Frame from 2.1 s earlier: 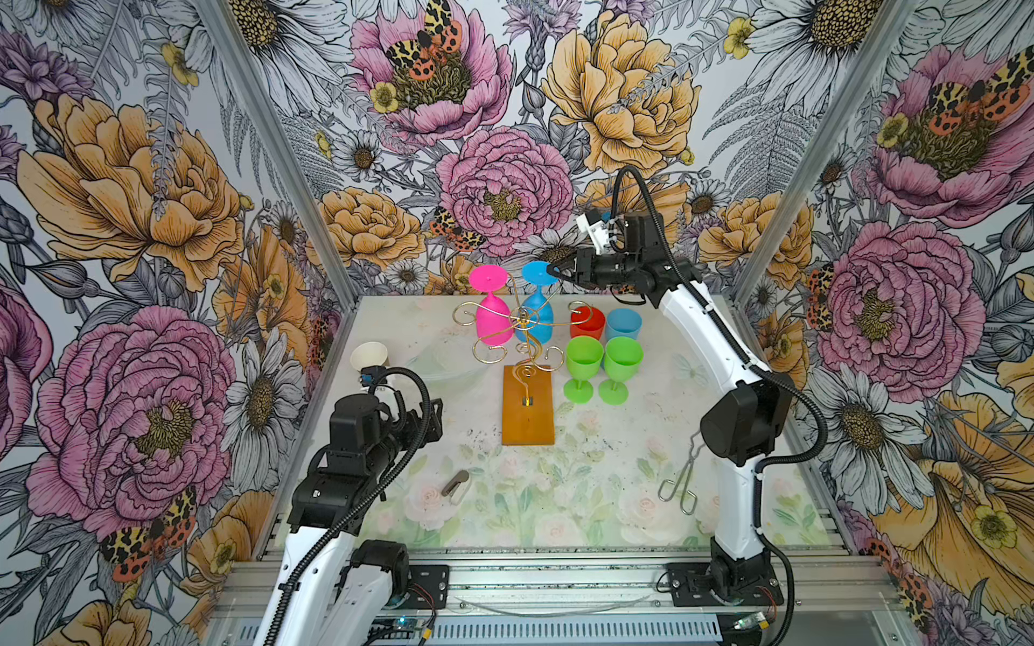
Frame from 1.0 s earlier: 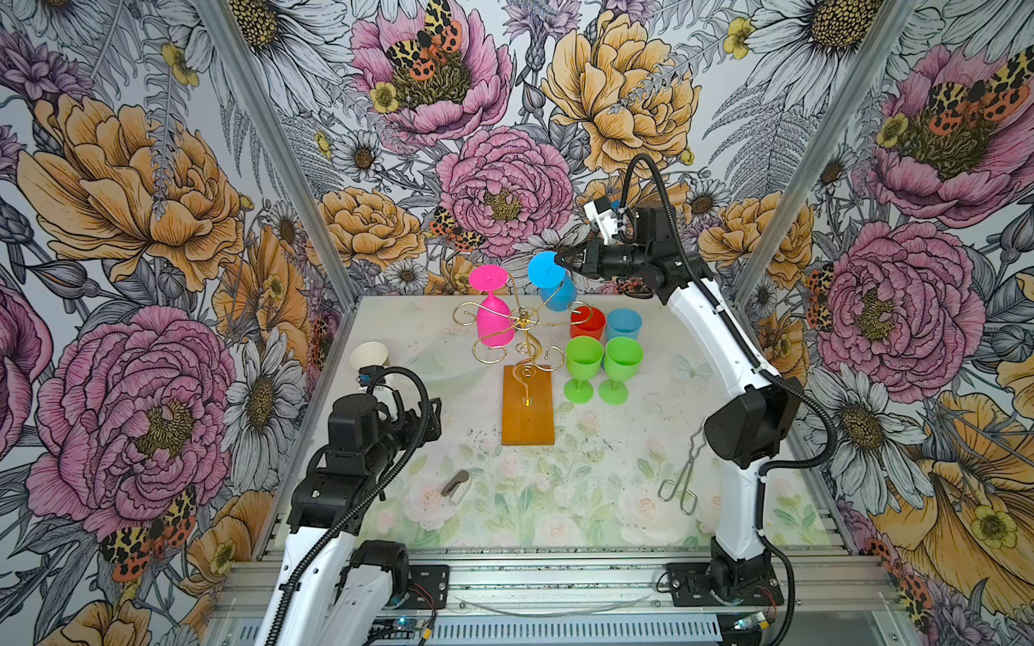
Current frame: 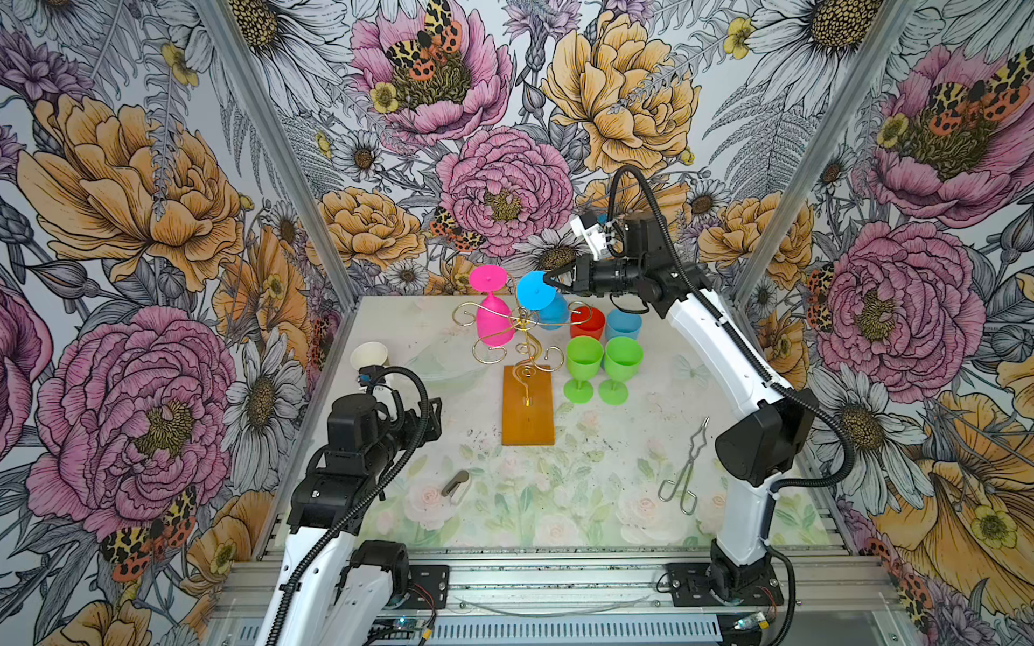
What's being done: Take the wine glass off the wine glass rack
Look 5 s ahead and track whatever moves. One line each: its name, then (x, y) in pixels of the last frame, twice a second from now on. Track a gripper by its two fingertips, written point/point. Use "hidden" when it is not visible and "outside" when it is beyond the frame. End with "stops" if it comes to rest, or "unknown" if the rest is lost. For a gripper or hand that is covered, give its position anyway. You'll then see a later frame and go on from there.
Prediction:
blue plastic wine glass: (545, 302) (538, 284) (566, 266) (616, 289) (595, 363) (571, 403) (556, 401) (552, 403) (556, 409) (570, 423) (570, 423)
robot's left gripper: (396, 410)/(439, 402) (395, 410)/(439, 402) (400, 408)/(443, 402) (434, 407)/(468, 410) (497, 412)/(516, 427) (539, 416)/(550, 423) (545, 413)/(551, 420) (548, 416)/(549, 417) (555, 429)/(555, 430) (574, 461)/(575, 463) (572, 479)/(572, 482)
robot's right gripper: (547, 277)/(547, 277) (538, 259)/(539, 259) (568, 241)/(569, 241) (623, 267)/(623, 267) (599, 366)/(600, 365) (573, 401)/(574, 401) (561, 393)/(561, 393) (561, 393)/(561, 393) (588, 378)/(594, 370) (613, 368)/(624, 370) (607, 367)/(620, 376)

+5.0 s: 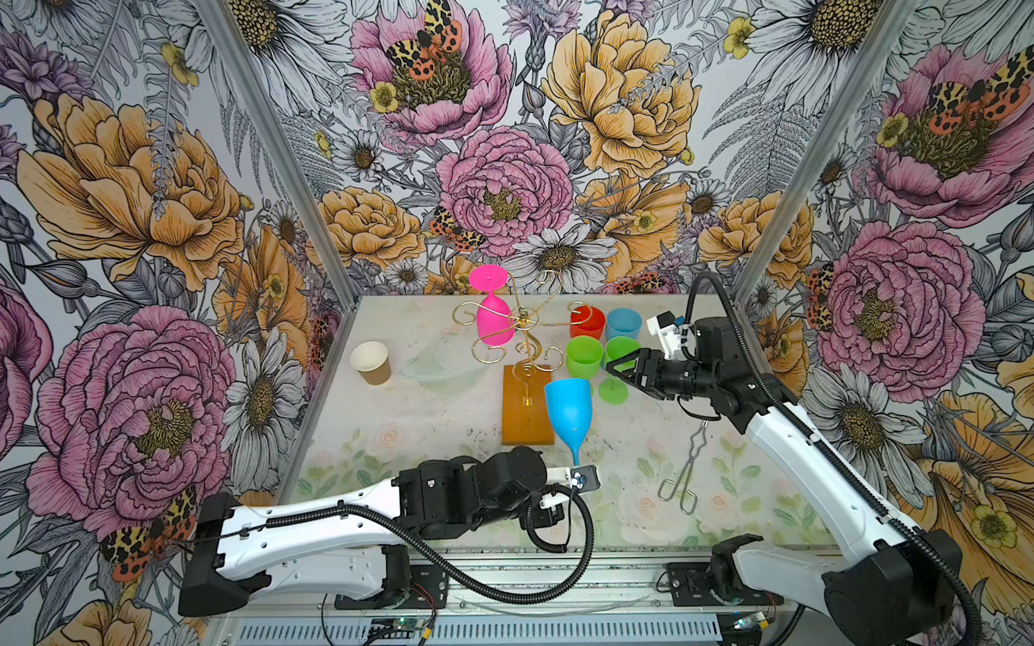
blue plastic wine glass: (570, 423) (567, 423) (561, 421) (564, 421) (562, 405) (580, 401) (594, 401) (593, 403) stops
robot's left gripper: (572, 479)/(572, 482) (551, 473)/(551, 475) (537, 464)/(537, 465) (539, 459)/(538, 460) (541, 444)/(532, 469) (545, 447)/(552, 488) (473, 406)/(517, 437) (432, 401)/(479, 410) (437, 406)/(481, 411) stops
robot's right gripper: (607, 367)/(620, 376) (586, 369)/(598, 375) (580, 389)/(590, 393) (581, 397)/(584, 398) (585, 397)/(586, 397) (596, 388)/(597, 388) (621, 390)/(622, 390) (613, 388)/(614, 388) (611, 390)/(611, 390) stops

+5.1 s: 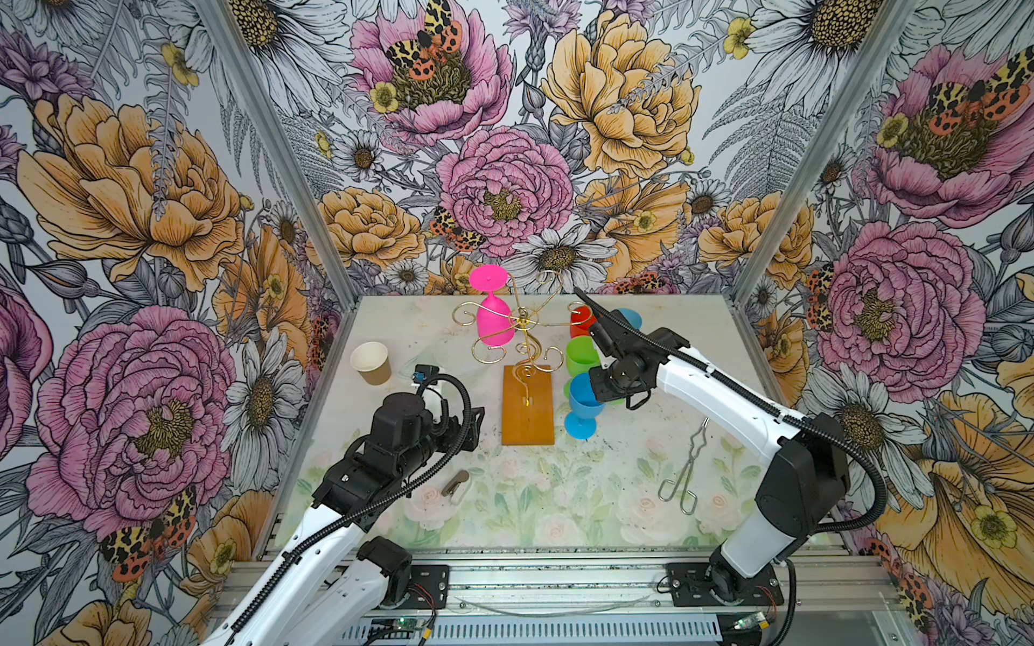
robot's left gripper: (439, 406)/(482, 411) (440, 406)/(482, 411) (433, 405)/(475, 406) (407, 375)/(444, 364) (419, 311)/(442, 299) (442, 283)/(454, 270) (462, 282)/(471, 272) (473, 281)/(479, 274) (478, 283)/(481, 278) (480, 279)/(481, 277) (479, 275)/(480, 274)
robot's right gripper: (603, 390)/(607, 389) (597, 390)/(601, 389) (591, 389)/(606, 387) (611, 368)/(637, 367) (612, 376)/(638, 376) stops

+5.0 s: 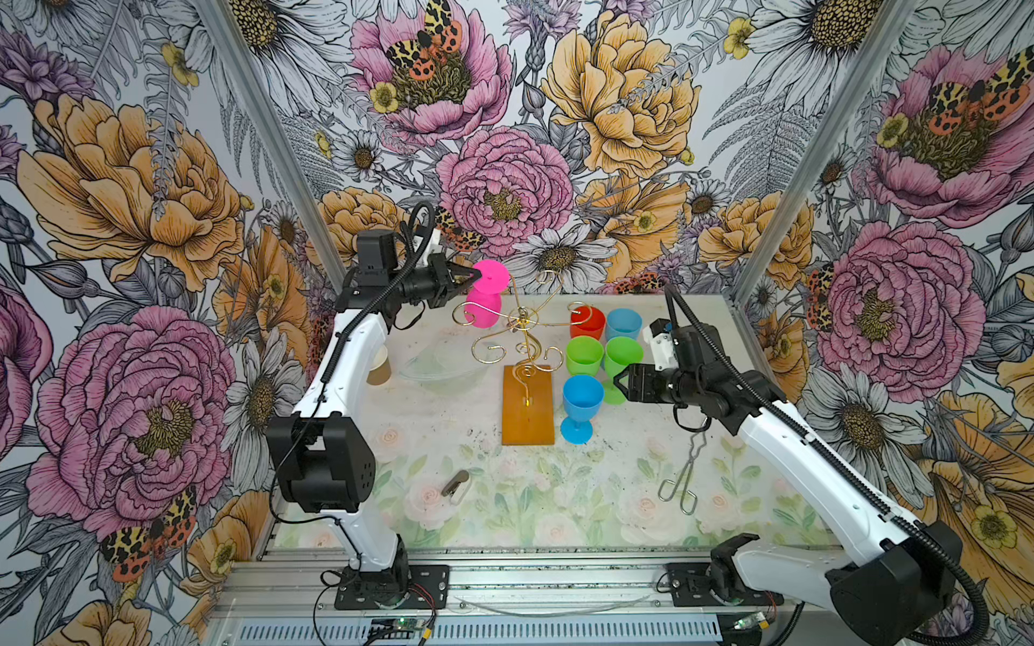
pink plastic wine glass: (486, 297) (486, 296) (498, 284) (498, 284) (497, 287) (493, 294) (490, 302) (460, 303) (417, 318) (419, 393) (489, 440)
robot's left gripper: (479, 275)/(480, 274) (479, 272)/(480, 271) (482, 259)/(482, 258) (486, 264)/(486, 263) (490, 265)/(490, 264) (496, 275)/(496, 274) (480, 275)/(481, 274) (463, 282)/(463, 281) (421, 294)/(421, 293) (433, 377)/(434, 376) (505, 446)/(506, 446)

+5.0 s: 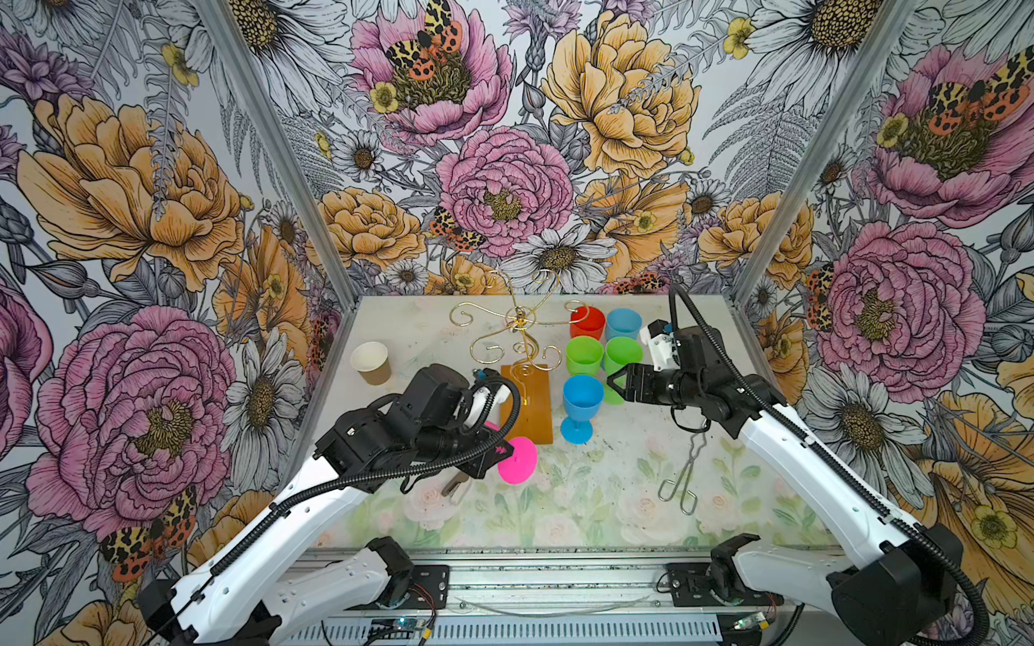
pink plastic wine glass: (494, 443) (560, 423) (576, 425) (574, 419) (572, 413) (572, 410) (574, 407) (579, 402) (594, 400) (607, 414) (622, 410)
robot's left gripper: (509, 450)/(511, 451) (573, 459)/(574, 461) (575, 488)/(575, 491) (558, 473)/(558, 474) (550, 464)/(550, 465) (544, 458)/(543, 459) (547, 453)/(542, 459) (547, 449)/(541, 465) (539, 427)/(554, 464) (494, 397)/(527, 423) (469, 403)/(507, 421)
robot's right gripper: (609, 380)/(632, 383) (609, 384)/(632, 387) (604, 363)/(627, 366) (590, 372)/(610, 372) (587, 384)/(600, 384) (589, 388)/(594, 388) (596, 387)/(597, 387) (605, 381)/(605, 381) (619, 379)/(619, 379) (632, 398)/(632, 398) (658, 392)/(659, 392)

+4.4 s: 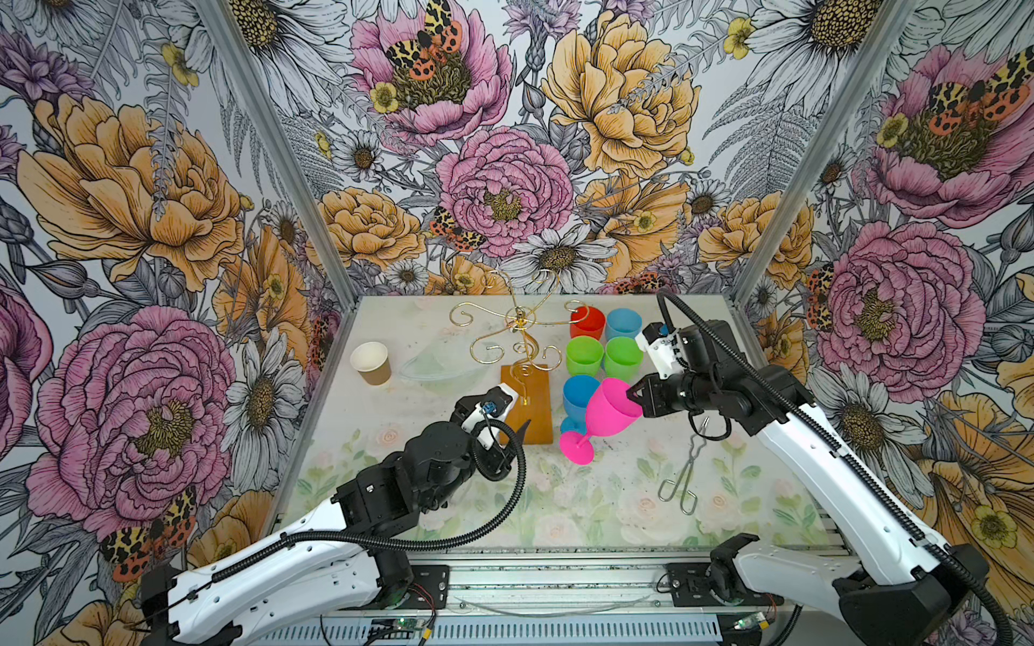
pink plastic wine glass: (604, 415) (619, 411) stops
robot's left gripper: (496, 395)/(528, 422) (478, 405)/(514, 425) (441, 395)/(488, 407) (430, 393)/(477, 402) (429, 394)/(477, 403) (428, 393)/(476, 402) (425, 393)/(473, 402) (405, 383)/(455, 386) (383, 368)/(429, 362) (389, 379)/(432, 374) (385, 383)/(426, 377)
robot's right gripper: (628, 394)/(629, 394) (655, 395)/(656, 395) (650, 387)/(650, 387) (647, 383)/(647, 383) (645, 384)/(645, 384) (641, 385)/(644, 384) (635, 389)/(645, 388) (640, 363)/(672, 361) (690, 346)/(734, 356) (690, 374)/(732, 385) (687, 368)/(728, 377)

